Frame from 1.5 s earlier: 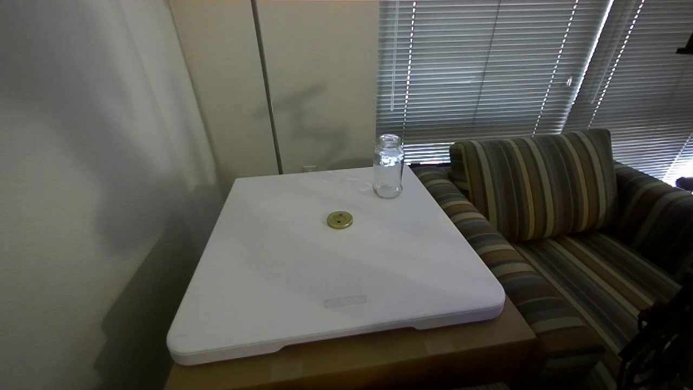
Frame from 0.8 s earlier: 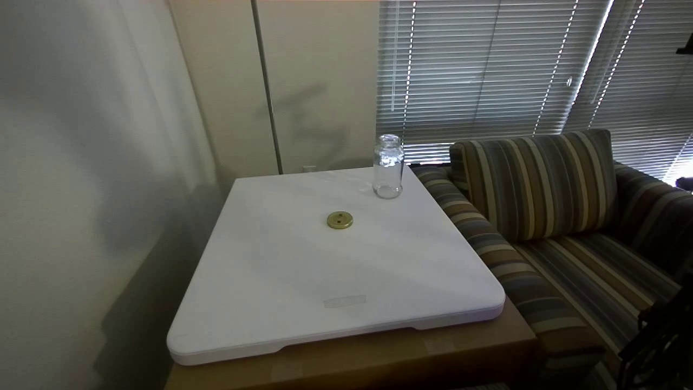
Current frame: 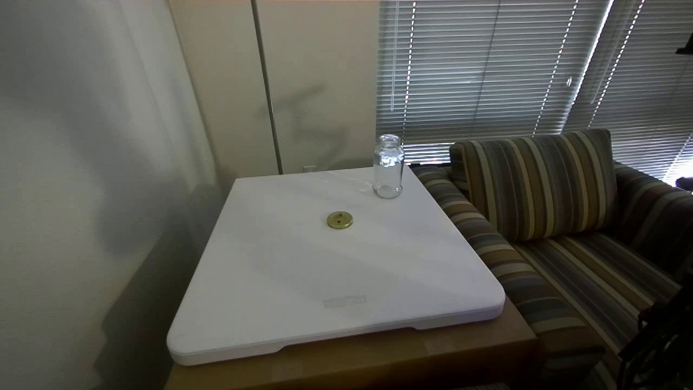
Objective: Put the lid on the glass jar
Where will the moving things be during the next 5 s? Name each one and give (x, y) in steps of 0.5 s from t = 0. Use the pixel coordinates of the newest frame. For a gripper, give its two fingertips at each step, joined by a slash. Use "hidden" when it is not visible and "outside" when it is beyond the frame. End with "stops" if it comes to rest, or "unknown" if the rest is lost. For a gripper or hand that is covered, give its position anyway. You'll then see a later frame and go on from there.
gripper: outside outside outside outside outside outside outside outside (493, 24)/(447, 41) (474, 29)/(426, 44) (430, 92)/(384, 101)

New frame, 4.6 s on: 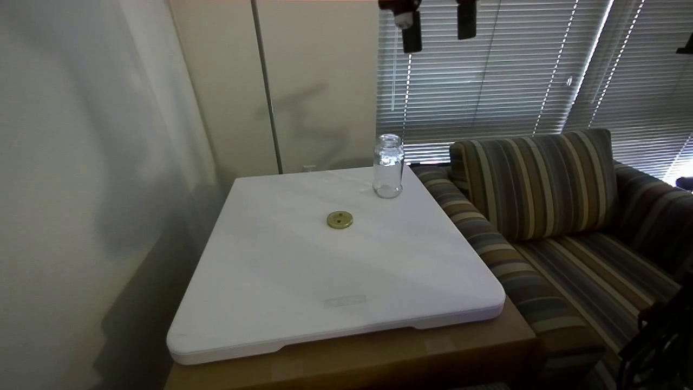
gripper: (461, 38)/(413, 50) (427, 102)/(383, 111) (428, 108)/(387, 118) (396, 124)/(360, 133) (371, 148)/(342, 160) (366, 148)/(336, 160) (363, 147)/(334, 160) (347, 151)/(323, 165) stops

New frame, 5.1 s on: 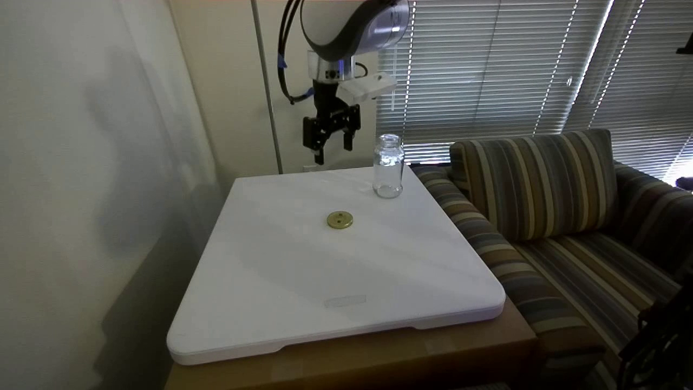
gripper: (346, 150)/(321, 163) (346, 150)/(321, 163) (346, 150)/(321, 163) (346, 150)/(321, 163) (343, 154)/(317, 168) (350, 171)/(325, 185) (349, 181)/(324, 196) (350, 192)/(326, 207) (350, 196)/(326, 211) (354, 207)/(331, 223) (352, 210)/(330, 226)

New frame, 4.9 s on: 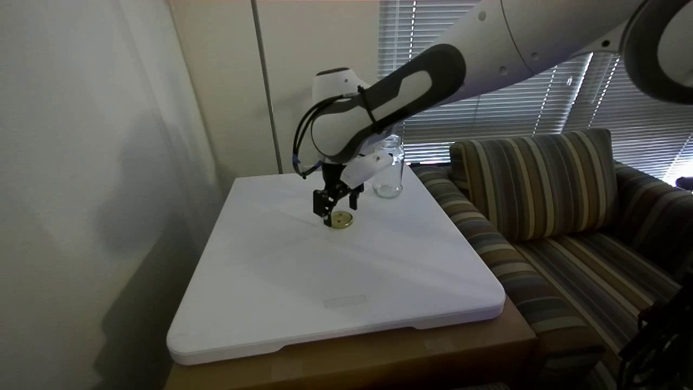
gold jar lid: (340, 220) (340, 220) (338, 221) (337, 221) (333, 214) (326, 201) (318, 177) (322, 149) (334, 130) (350, 119) (351, 119)
gripper: (353, 209)/(330, 225) (352, 213)/(330, 229) (346, 215)/(328, 227) (345, 216)/(328, 227) (341, 211)/(324, 223) (333, 196)/(315, 208) (326, 172)/(306, 183) (329, 147)/(309, 157) (341, 127)/(320, 136) (362, 115)/(341, 122) (361, 117)/(340, 124)

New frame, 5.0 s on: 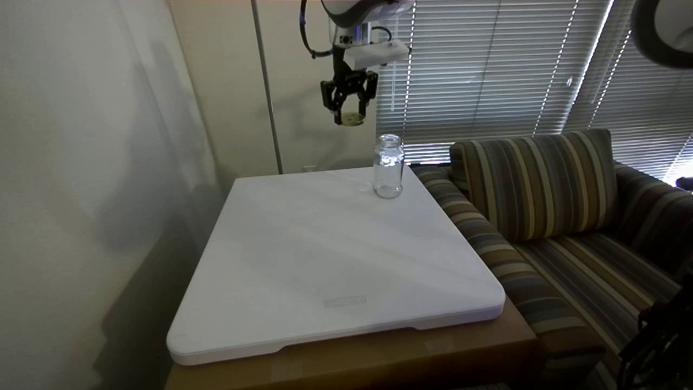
gold jar lid: (351, 119) (355, 121) (370, 116) (379, 116) (383, 120) (385, 127) (385, 129) (384, 129) (387, 130) stops
gripper: (361, 117)/(340, 124) (366, 119)/(343, 125) (383, 115)/(360, 119) (393, 114)/(370, 117) (395, 120)/(372, 123) (396, 124)/(373, 127) (396, 127)/(373, 130) (396, 128)/(372, 130) (398, 129)/(374, 131) (402, 132)/(378, 134) (402, 134)/(378, 135)

